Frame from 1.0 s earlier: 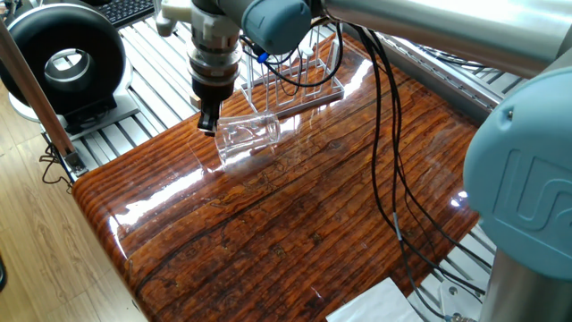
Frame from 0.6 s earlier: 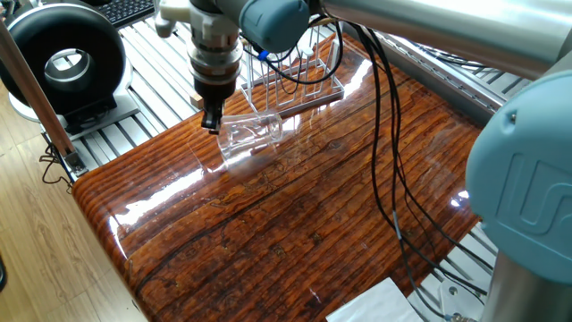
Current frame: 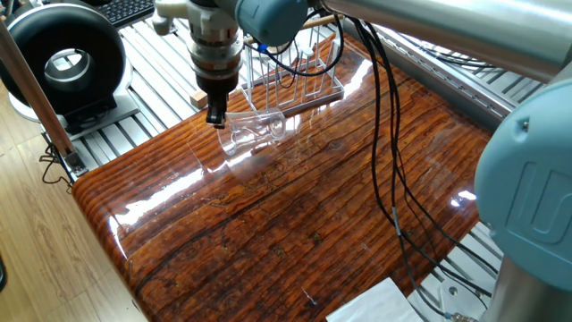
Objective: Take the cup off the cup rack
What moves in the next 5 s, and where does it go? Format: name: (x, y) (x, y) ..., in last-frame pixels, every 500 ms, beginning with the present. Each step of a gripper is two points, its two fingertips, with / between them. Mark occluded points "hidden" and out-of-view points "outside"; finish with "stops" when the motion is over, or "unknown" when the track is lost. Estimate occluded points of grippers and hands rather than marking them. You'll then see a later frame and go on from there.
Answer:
clear glass cup with handle: (251, 131) (254, 127) (258, 121) (261, 115) (265, 111) (269, 108) (272, 107) (278, 105) (285, 104) (291, 103) (291, 103)
gripper: (220, 129)/(222, 121) (227, 124)/(228, 115) (236, 117)/(237, 108) (246, 111)/(246, 102) (259, 103)/(259, 94) (268, 98)/(267, 88) (274, 99)/(273, 88) (283, 99)/(281, 89) (292, 98)/(290, 87) (300, 85)/(299, 80) (277, 70)/(277, 70)

